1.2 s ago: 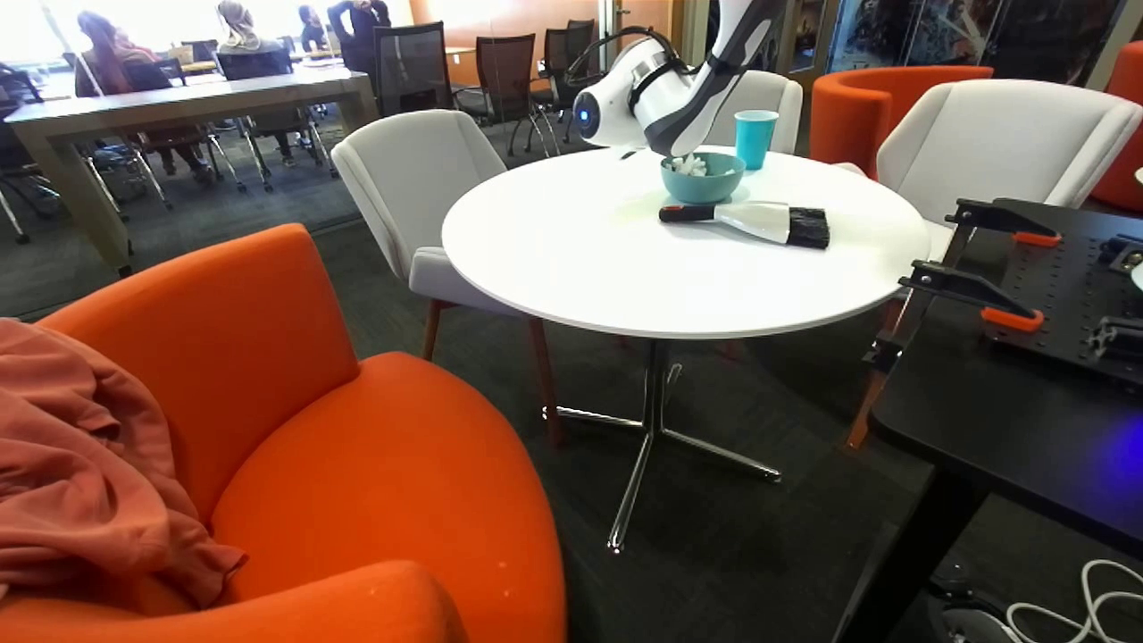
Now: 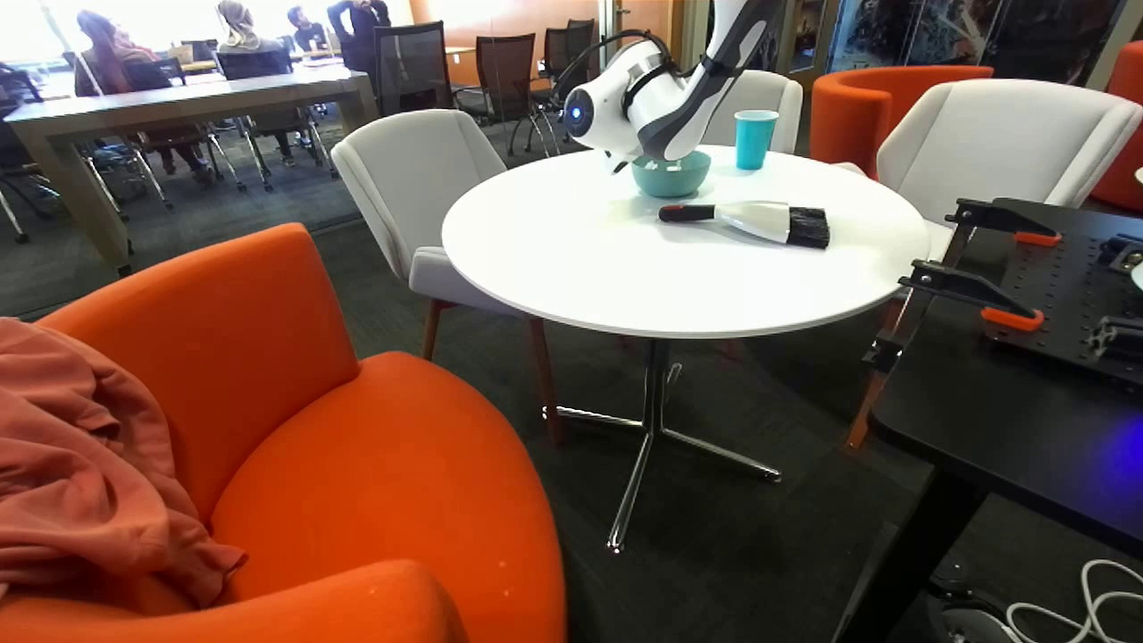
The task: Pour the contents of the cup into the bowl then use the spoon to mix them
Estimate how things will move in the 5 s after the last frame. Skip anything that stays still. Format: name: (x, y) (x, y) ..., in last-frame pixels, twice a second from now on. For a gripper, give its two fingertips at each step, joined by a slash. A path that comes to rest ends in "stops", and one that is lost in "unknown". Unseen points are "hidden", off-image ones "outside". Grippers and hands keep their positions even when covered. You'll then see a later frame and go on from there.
gripper: (682, 148)/(684, 148) (694, 140)/(696, 141) (701, 133)/(703, 133) (700, 126)/(702, 126) (700, 116)/(702, 117) (690, 124)/(691, 125) (674, 144)/(675, 144) (661, 150)/(663, 150) (668, 151)/(670, 151) (692, 139)/(694, 139) (701, 121)/(703, 121)

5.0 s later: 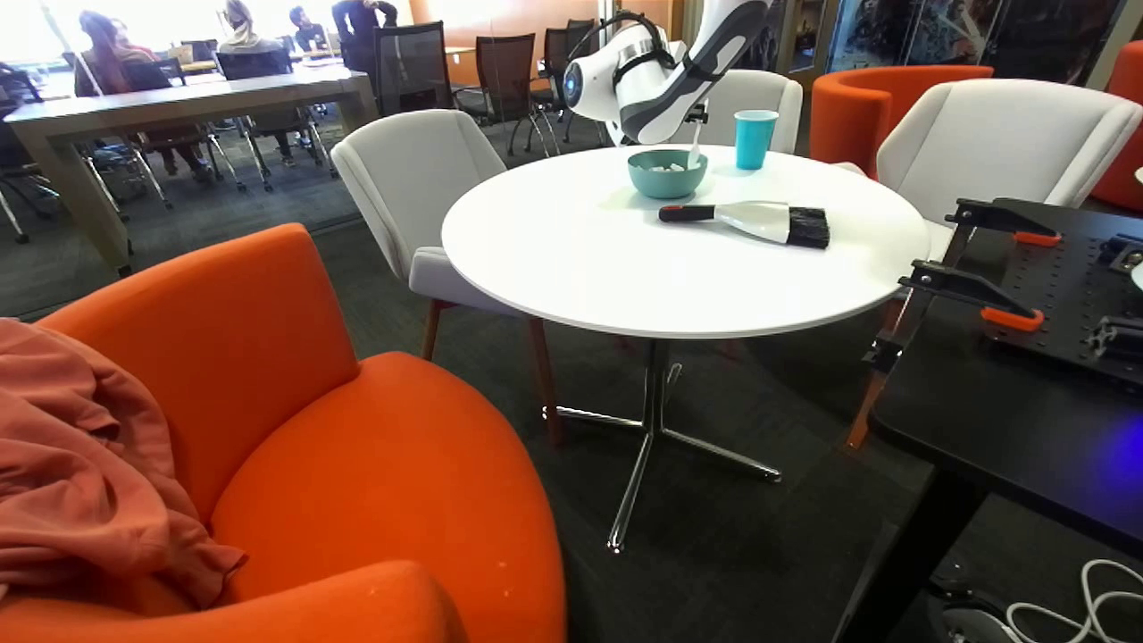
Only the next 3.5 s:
white plastic spoon: (695, 143) (688, 143) (651, 141) (611, 147) (597, 176) (615, 208) (633, 240) (645, 261)
gripper: (701, 121)/(703, 121) (698, 118)/(700, 118) (662, 121)/(664, 122) (617, 123)/(619, 124) (593, 160)/(596, 161) (604, 219)/(607, 220) (625, 229)/(640, 228) (611, 211)/(656, 208)

